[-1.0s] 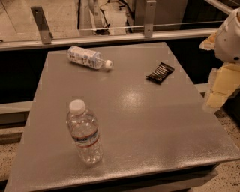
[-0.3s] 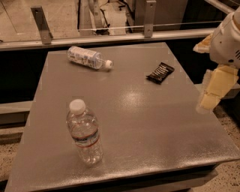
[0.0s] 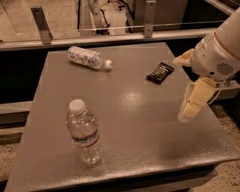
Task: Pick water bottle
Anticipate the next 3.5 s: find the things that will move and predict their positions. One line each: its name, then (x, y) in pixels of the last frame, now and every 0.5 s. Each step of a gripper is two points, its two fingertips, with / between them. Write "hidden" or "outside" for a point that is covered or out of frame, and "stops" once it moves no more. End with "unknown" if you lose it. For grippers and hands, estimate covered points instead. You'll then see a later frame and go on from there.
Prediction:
clear water bottle with red-edged label: (85, 134) (85, 134) (85, 134) (85, 134) (83, 133) (85, 126) (99, 109) (113, 92)
robot gripper with yellow fingers: (174, 61)/(182, 120) (147, 76)/(159, 135) (120, 85)/(134, 151) (97, 91)/(108, 163) (79, 103)/(82, 163) (72, 109)/(70, 153) (84, 97)/(83, 131) (96, 84)/(97, 109)

